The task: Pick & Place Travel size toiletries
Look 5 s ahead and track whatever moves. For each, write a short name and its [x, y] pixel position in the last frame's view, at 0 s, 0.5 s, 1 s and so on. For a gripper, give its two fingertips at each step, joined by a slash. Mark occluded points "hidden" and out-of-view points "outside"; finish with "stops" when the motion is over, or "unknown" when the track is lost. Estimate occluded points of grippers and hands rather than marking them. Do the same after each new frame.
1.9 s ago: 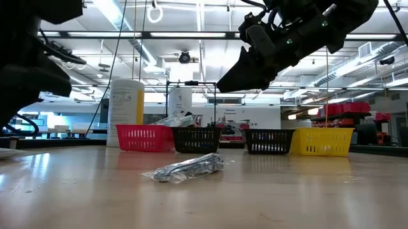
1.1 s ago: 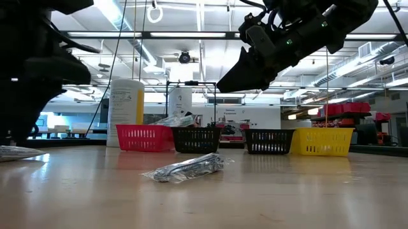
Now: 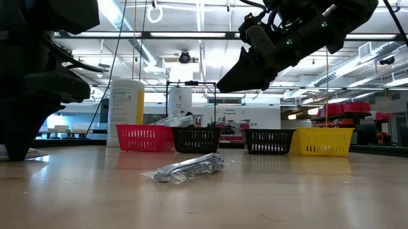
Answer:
white and purple toiletry packet: [17, 153] [95, 117] [173, 81] [175, 92] [183, 85] [189, 80] [194, 87] [231, 107] [301, 98] [309, 119] [317, 140]
robot's left gripper: [2, 164]/[18, 166] [102, 133]/[111, 130] [180, 80]/[185, 78] [180, 89]/[185, 89] [189, 81]/[194, 81] [197, 73]/[202, 74] [197, 75]/[202, 75] [195, 80]/[204, 78] [197, 81]/[205, 79] [198, 81]/[206, 79] [201, 83]/[207, 79]
robot's right gripper: [218, 86]/[220, 90] [218, 81]/[218, 86] [216, 84]/[219, 92] [204, 56]/[207, 66] [202, 63]/[205, 73] [202, 63]/[204, 71] [205, 71]/[205, 72] [234, 95]/[234, 96] [312, 83]/[312, 83] [315, 105]/[316, 104] [310, 110]/[311, 108]

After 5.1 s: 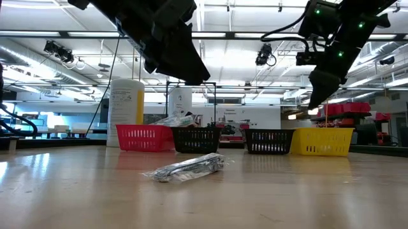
robot's left gripper: [202, 82]/[209, 78] [202, 82]/[209, 78] [202, 82]/[209, 78] [203, 82]/[209, 77] [203, 82]/[209, 77] [203, 82]/[209, 77] [203, 82]/[210, 76] [206, 80]/[212, 68] [191, 70]/[198, 49] [181, 105]/[188, 94] [192, 173]/[201, 179]
robot's right gripper: [309, 110]/[311, 108] [281, 95]/[284, 95] [272, 86]/[274, 89] [279, 75]/[275, 82] [235, 78]/[232, 82] [238, 120]/[232, 124] [225, 96]/[220, 104] [256, 80]/[236, 91] [260, 78]/[239, 89] [273, 73]/[248, 87] [271, 101]/[251, 110]

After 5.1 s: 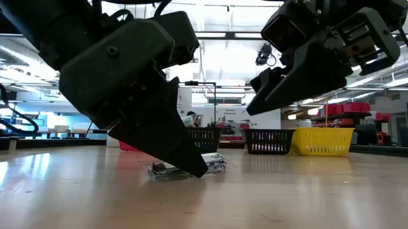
clear packet with dark contents: [187, 167] [201, 164] [210, 161] [219, 157] [226, 155] [233, 146] [263, 126] [276, 125] [270, 143] stops
robot's left gripper: [190, 177]/[198, 183] [200, 178]/[203, 180] [216, 168]/[220, 170] [227, 160]/[233, 161] [228, 157]/[235, 158] [227, 149]/[239, 152] [227, 86]/[240, 83] [225, 89]/[238, 86] [225, 89]/[238, 86] [232, 87]/[244, 82] [192, 117]/[192, 107]
robot's right gripper: [272, 102]/[252, 111] [267, 115]/[243, 117] [253, 147]/[234, 142] [248, 155]/[238, 151] [246, 155]/[240, 152] [256, 145]/[250, 143] [279, 113]/[277, 110] [271, 117]/[272, 114] [265, 124]/[267, 120] [250, 94]/[246, 99] [288, 73]/[273, 79]

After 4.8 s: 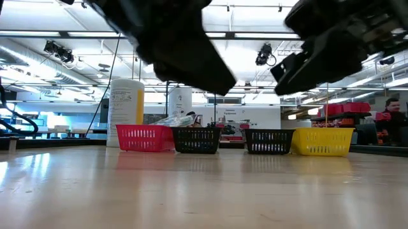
robot's left gripper: [227, 91]/[235, 84] [87, 148]/[54, 141] outside outside outside outside outside outside outside outside [68, 76]/[45, 75]
robot's right gripper: [291, 86]/[277, 93] [283, 74]/[270, 79] [283, 74]/[270, 79] [283, 73]/[270, 79] [283, 73]/[270, 79] [283, 73]/[270, 79] [283, 74]/[270, 79] [283, 74]/[270, 79] [283, 74]/[270, 79] [283, 74]/[269, 79] [266, 52]/[253, 59]

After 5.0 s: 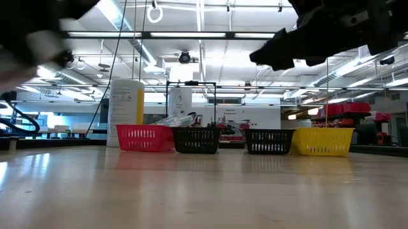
flat grayish toiletry packet: [24, 62] [241, 19] [248, 23] [245, 33] [246, 46] [250, 68] [281, 96] [299, 117] [312, 135] [316, 140] [317, 141]
robot's left gripper: [68, 76]/[45, 75] outside [271, 0]/outside [265, 15]/[271, 13] [262, 19]/[269, 17] [259, 23]/[269, 19] [257, 34]/[266, 30] [257, 34]/[266, 30] [257, 34]/[265, 31] [252, 38]/[260, 36] [193, 28]/[194, 28]
robot's right gripper: [266, 52]/[253, 59] [263, 33]/[248, 42] [254, 16]/[242, 29] [237, 37]/[233, 43] [236, 44]/[233, 49] [237, 74]/[237, 75] [277, 107]/[280, 104] [294, 136]/[298, 132] [296, 128]/[301, 125] [291, 113]/[295, 116] [264, 43]/[261, 49]

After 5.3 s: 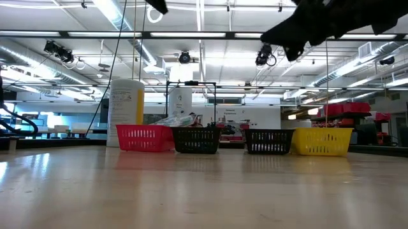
robot's left gripper: [168, 15]/[169, 14] [116, 22]/[116, 22] [112, 16]/[112, 16] [105, 25]/[105, 25] [94, 26]/[94, 26] [93, 35]/[91, 34] stops
robot's right gripper: [262, 39]/[262, 40] [316, 3]/[315, 3] outside outside [371, 15]/[370, 15] [374, 32]/[374, 32] stops

